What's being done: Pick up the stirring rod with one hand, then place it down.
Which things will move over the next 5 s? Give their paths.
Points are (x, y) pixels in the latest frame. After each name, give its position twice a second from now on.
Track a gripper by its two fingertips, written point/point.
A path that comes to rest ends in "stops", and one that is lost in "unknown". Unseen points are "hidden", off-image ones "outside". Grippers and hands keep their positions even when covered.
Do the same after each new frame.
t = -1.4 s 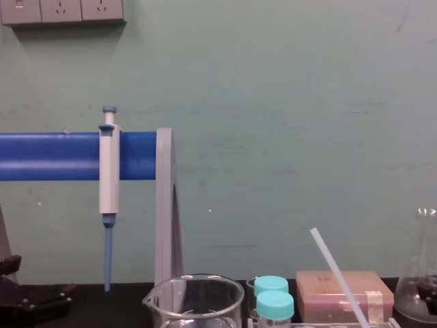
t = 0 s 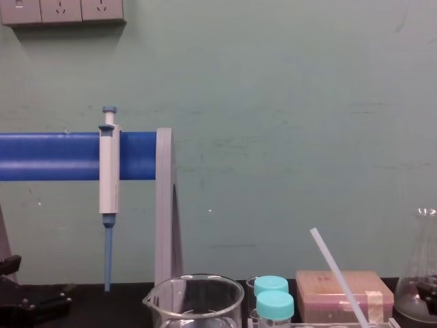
translucent white stirring rod: (361, 318) (361, 318) (361, 318) (361, 318) (361, 318) (361, 318) (361, 317) (362, 317) (366, 307) (375, 289) (385, 249)
right black gripper: (428, 305)/(418, 288) (399, 295)/(408, 273) (371, 285)/(399, 258) (339, 297)/(373, 264) (314, 302)/(348, 269) (310, 300)/(341, 270) (317, 295)/(337, 275) (324, 289)/(333, 279) (331, 275)/(336, 269) (344, 252)/(349, 247) (358, 210)/(365, 205)

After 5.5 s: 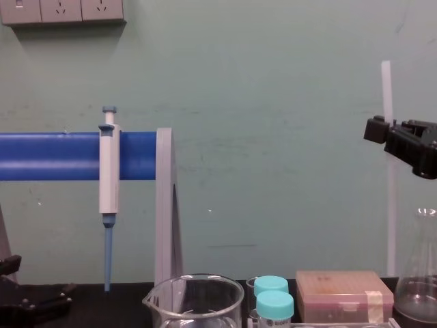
translucent white stirring rod: (391, 167) (391, 165) (387, 173) (384, 177) (382, 179) (381, 181) (381, 182) (380, 183) (378, 185) stops
right black gripper: (367, 130)/(375, 126) (368, 127)/(376, 123) (363, 135)/(370, 130) (359, 139)/(366, 135) (358, 141)/(365, 137) (357, 142)/(364, 138) (356, 144)/(364, 139) (355, 145)/(362, 141) (354, 147)/(361, 143) stops

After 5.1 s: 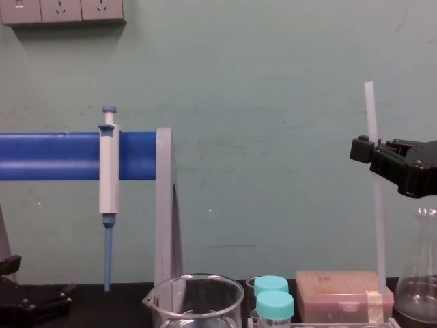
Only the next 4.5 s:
translucent white stirring rod: (378, 187) (377, 209) (377, 232) (377, 254) (377, 275) (377, 296) (376, 313) (370, 315) (364, 317) (358, 318)
right black gripper: (352, 150)/(360, 146) (351, 172)/(359, 167) (350, 194)/(357, 189) (350, 216)/(356, 211) (349, 238)/(356, 232) (349, 259)/(356, 253) (352, 273)/(360, 268) (368, 260)/(384, 257) (384, 248)/(408, 246) (397, 237)/(427, 238)

